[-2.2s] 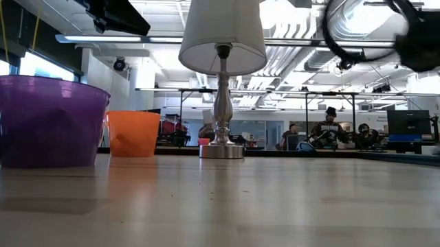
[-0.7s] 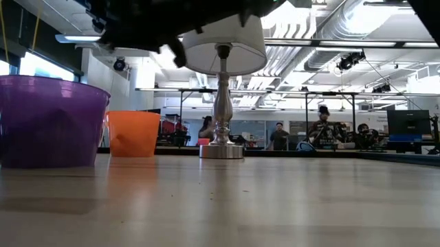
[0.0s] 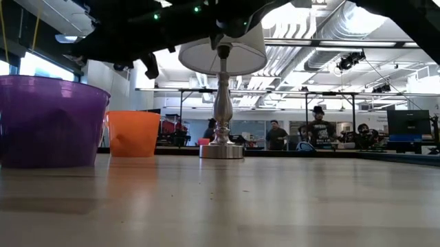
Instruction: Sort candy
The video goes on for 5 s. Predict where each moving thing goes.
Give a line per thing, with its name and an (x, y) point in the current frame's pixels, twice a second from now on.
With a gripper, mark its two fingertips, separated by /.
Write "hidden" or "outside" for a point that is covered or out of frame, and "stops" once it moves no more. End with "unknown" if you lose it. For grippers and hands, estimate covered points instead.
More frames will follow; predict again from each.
purple plastic bucket: (48, 121) (48, 121) (56, 122) (87, 122) stops
robot's left gripper: (146, 34)/(148, 31) (146, 34)/(148, 31) (146, 35)/(148, 32) (145, 36)/(147, 33) (145, 37)/(147, 34) (142, 40)/(145, 38) (140, 43)/(143, 40) (144, 39)/(146, 34) stops
robot's right gripper: (77, 50)/(81, 53) (78, 53)/(91, 65) (89, 80)/(103, 93) (107, 58)/(119, 72) (111, 64)/(122, 76) (218, 78)/(224, 83) outside/(438, 107) outside outside outside outside

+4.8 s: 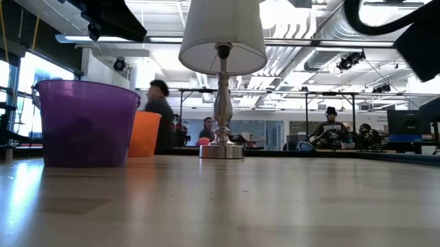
orange and white candy packet: hidden (406, 178) (298, 131) (256, 100) (215, 70) (205, 57) (216, 57) (208, 29) (206, 12) (198, 7) (193, 5)
robot's left gripper: (144, 39)/(146, 34) (143, 38)/(143, 31) (142, 38)/(143, 31) (142, 38)/(142, 31) (142, 39)/(143, 32) (142, 39)/(143, 32) (142, 39)/(143, 32) (156, 37)/(156, 30) (184, 2)/outside outside outside
robot's right gripper: outside (415, 203)/(413, 203) (296, 141)/(295, 141) (217, 87)/(217, 87) (190, 65)/(191, 65) (196, 69)/(196, 69) (214, 72)/(214, 72) (202, 37)/(202, 37) (201, 16)/(202, 16) (187, 2)/(188, 2) (184, 3)/(184, 3)

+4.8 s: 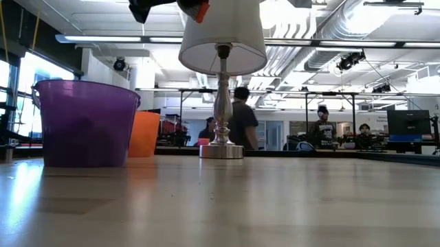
robot's left gripper: outside outside outside (145, 10)/(145, 10) outside outside outside outside outside outside outside
robot's right gripper: (186, 3)/(186, 3) (185, 5)/(186, 6) (180, 6)/(192, 8) outside/(242, 1) (298, 26)/(305, 30) (297, 20)/(306, 24) (303, 24)/(312, 27) (380, 60)/(383, 59) outside outside outside

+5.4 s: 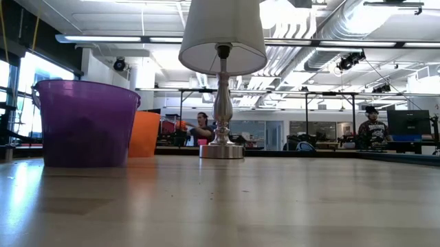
brown candy bar: hidden hidden hidden (377, 102) hidden hidden hidden hidden hidden hidden (212, 1)
robot's left gripper: outside outside (166, 10)/(166, 6) (170, 21)/(171, 17) outside outside outside outside outside outside outside
robot's right gripper: outside outside outside (375, 119)/(375, 119) outside outside outside outside outside outside outside

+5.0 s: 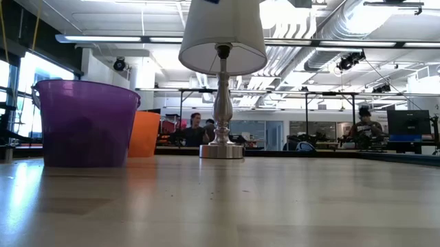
brown candy bar: (212, 1) (140, 9) (138, 36) (137, 63) (135, 79) hidden hidden hidden hidden hidden hidden
robot's left gripper: outside outside (123, 22)/(123, 22) (136, 59)/(136, 59) (140, 82)/(141, 82) (140, 82)/(142, 82) (138, 29)/(137, 23) outside outside outside outside
robot's right gripper: outside outside outside outside outside outside/(277, 10) outside/(433, 38) outside outside outside outside

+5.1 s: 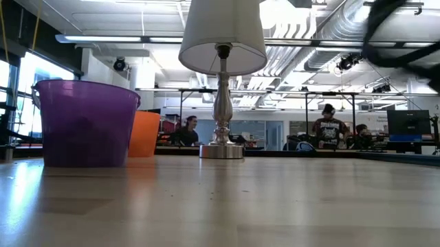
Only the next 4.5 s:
orange candy packet: hidden (340, 136) (187, 8) hidden hidden hidden hidden hidden hidden hidden
robot's right gripper: outside (313, 160)/(313, 160) outside outside outside outside outside outside outside outside

